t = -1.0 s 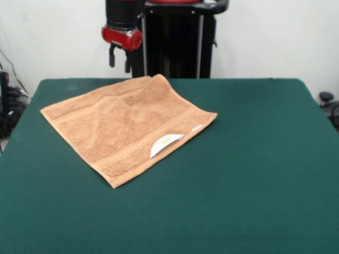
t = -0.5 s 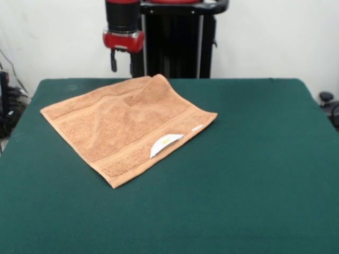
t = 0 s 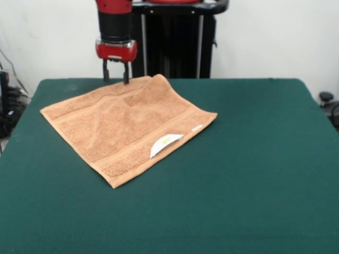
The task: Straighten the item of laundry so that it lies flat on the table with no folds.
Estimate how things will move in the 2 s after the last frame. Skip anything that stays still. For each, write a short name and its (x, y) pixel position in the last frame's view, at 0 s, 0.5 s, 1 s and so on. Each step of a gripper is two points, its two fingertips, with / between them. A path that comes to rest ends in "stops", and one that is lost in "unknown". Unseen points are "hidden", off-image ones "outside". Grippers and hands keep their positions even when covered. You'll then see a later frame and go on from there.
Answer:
gripper: (125, 83)/(111, 81) (123, 81)/(109, 80) (132, 78)/(118, 76) (139, 79)/(125, 77) (132, 79)/(118, 77)

